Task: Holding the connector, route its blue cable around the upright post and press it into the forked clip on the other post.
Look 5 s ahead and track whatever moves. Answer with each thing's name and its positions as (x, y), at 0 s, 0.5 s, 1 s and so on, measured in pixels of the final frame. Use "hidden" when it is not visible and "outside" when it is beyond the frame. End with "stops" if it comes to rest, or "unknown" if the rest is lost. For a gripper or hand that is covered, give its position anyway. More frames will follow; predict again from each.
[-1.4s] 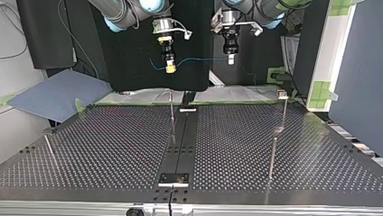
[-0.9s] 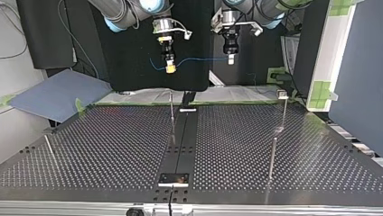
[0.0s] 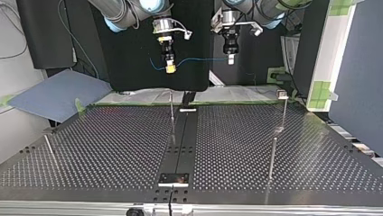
robot's right gripper: (171, 69) (171, 69) (171, 69) (171, 69) (171, 69) (171, 69) (171, 69) (171, 68) (172, 61) stops

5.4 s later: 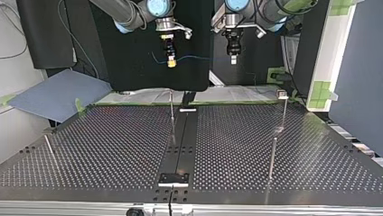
thin blue cable: (215, 60) (213, 74) (212, 85) (213, 94) (220, 105) (231, 117) (243, 128) (252, 136) (257, 138) (259, 140) (262, 148)
robot's left gripper: (234, 63) (233, 78) (241, 81) (247, 91) (263, 104) (288, 119) (296, 143) (311, 159) (317, 161) (324, 166) (336, 188)
robot's right gripper: (172, 63) (170, 79) (166, 98) (163, 108) (161, 114) (167, 119) (174, 132) (172, 143) (173, 143) stops

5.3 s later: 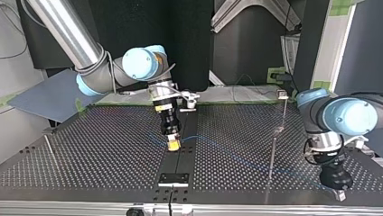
thin blue cable: (263, 152) (260, 146) (256, 139) (253, 132) (247, 131) (239, 128) (234, 124) (230, 121) (228, 117) stops
robot's left gripper: (343, 197) (329, 177) (318, 168) (310, 157) (307, 159) (291, 154) stops
robot's right gripper: (175, 143) (175, 142) (178, 136) (181, 126) (176, 119) (168, 108) (167, 95) (163, 85) (157, 71) (151, 76) (148, 81)

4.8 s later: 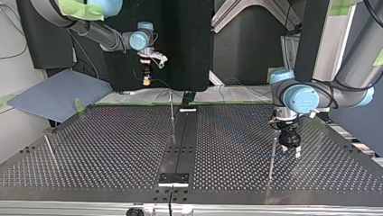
thin blue cable: (225, 118) (226, 116) (226, 114) (226, 112) (227, 111) (227, 110) (227, 111) stops
robot's left gripper: (292, 153) (293, 152) (292, 152) (293, 151) (291, 152) (289, 153) (287, 150) (286, 147) (281, 140) (275, 147) (283, 138)
robot's right gripper: (147, 81) (150, 77) (152, 66) (152, 56) (151, 59) (147, 58) (142, 68) (138, 80) (134, 88) stops

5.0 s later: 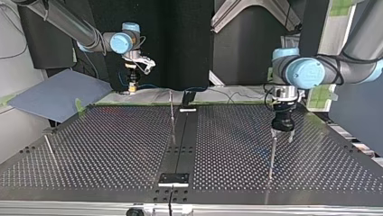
robot's left gripper: (283, 138) (298, 133) (324, 146) (340, 156) (310, 146) (299, 137) (297, 125) (303, 115) (310, 114) (306, 114) (288, 107)

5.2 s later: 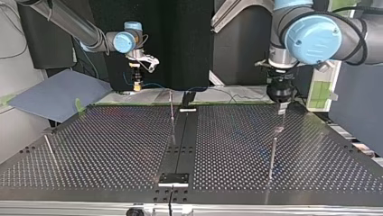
robot's left gripper: (278, 106) (260, 124) (238, 109) (253, 116) (267, 122) (265, 129) (258, 135) (264, 139) (258, 138) (261, 139) (253, 131)

